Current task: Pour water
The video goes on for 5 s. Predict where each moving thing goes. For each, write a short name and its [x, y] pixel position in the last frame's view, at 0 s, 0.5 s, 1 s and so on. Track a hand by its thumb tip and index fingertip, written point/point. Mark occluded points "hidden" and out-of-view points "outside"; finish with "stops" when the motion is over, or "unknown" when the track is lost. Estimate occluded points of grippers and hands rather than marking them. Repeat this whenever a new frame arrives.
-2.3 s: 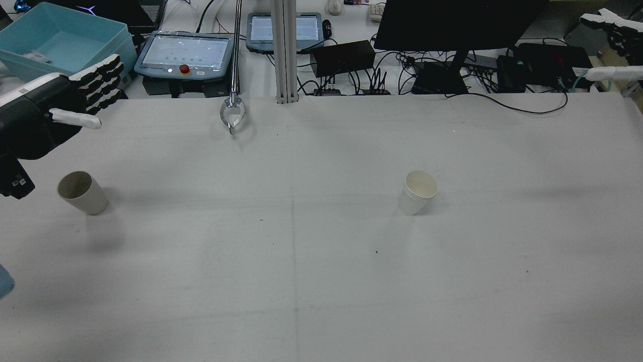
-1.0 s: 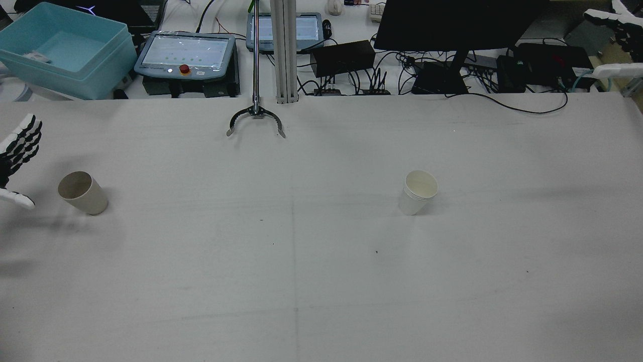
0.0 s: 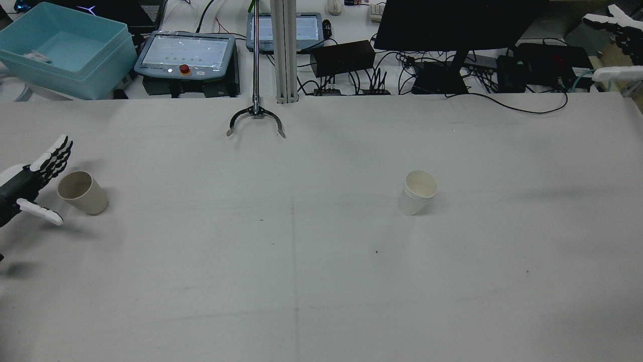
beige paper cup: [82, 192] [82, 192] [82, 192] [82, 192] [85, 192] [87, 191] [82, 188] [77, 185] [80, 170] [83, 158] [77, 158]
left robot hand: [61, 222]/[66, 136] [70, 219]/[74, 135] [76, 218]/[83, 139] [78, 219]/[86, 142] [87, 224]/[96, 147] [96, 228]/[105, 153] [96, 216]/[102, 161] [96, 204]/[98, 169] [101, 187]/[103, 159] [106, 175]/[108, 148] [101, 174]/[103, 149]
right robot hand: [592, 75]/[585, 16] [587, 74]/[583, 16] [584, 75]/[580, 20] [590, 77]/[582, 18] [589, 76]/[582, 18] [588, 74]/[583, 17] [588, 76]/[582, 20] [588, 77]/[582, 22] [556, 94]/[551, 42] [508, 120]/[511, 65] [479, 146]/[488, 91]

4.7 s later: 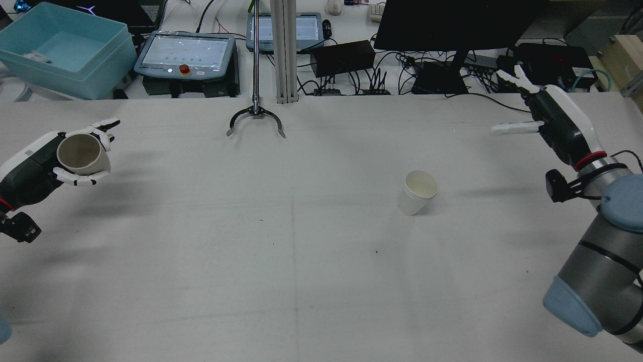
beige paper cup: [83, 156] [73, 159] [68, 159] [64, 160] [61, 163] [56, 167] stops
left robot hand: [108, 173]/[110, 147] [98, 175]/[100, 150] [93, 176]/[95, 151] [89, 178]/[92, 152] [86, 180]/[88, 155] [81, 184]/[84, 159] stops
right robot hand: [490, 130]/[497, 71] [473, 155]/[483, 102] [445, 186]/[457, 135] [418, 202]/[431, 151] [407, 201]/[421, 151] [401, 202]/[413, 154] [396, 201]/[406, 156] [396, 201]/[406, 153] [400, 202]/[409, 154] [403, 203]/[412, 155] [405, 205]/[413, 157]

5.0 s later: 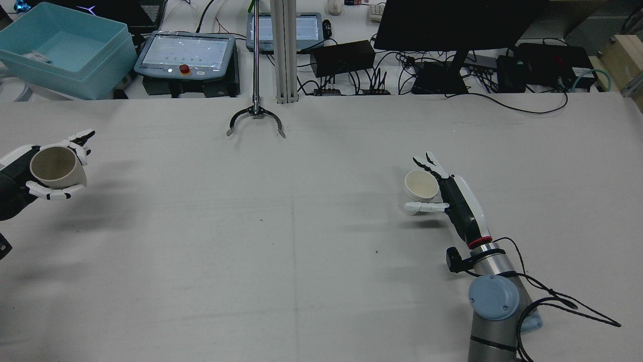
beige paper cup: [58, 169] [60, 168] [64, 166] [101, 166] [228, 175] [307, 210] [327, 219] [321, 211] [305, 191] [206, 148] [91, 128]
white paper cup: [418, 192] [418, 190] [419, 187] [423, 177] [436, 148] [428, 102] [391, 137] [371, 174] [391, 149] [463, 85] [499, 70]
left robot hand: [83, 186]/[86, 162] [85, 185]/[88, 162] [89, 183]/[92, 159] [123, 185]/[127, 161] [245, 199]/[250, 173] [320, 235]/[325, 198] [339, 244]/[344, 205] [333, 236]/[338, 195] [318, 215]/[323, 177] [224, 170]/[227, 140] [114, 148]/[115, 123]
right robot hand: [405, 205]/[413, 157] [403, 200]/[411, 159] [404, 192]/[412, 161] [407, 177]/[416, 155] [418, 148]/[426, 125] [403, 116]/[411, 78] [367, 161]/[373, 108] [352, 198]/[352, 145] [370, 172]/[372, 118] [434, 102]/[446, 57] [473, 75]/[479, 48]

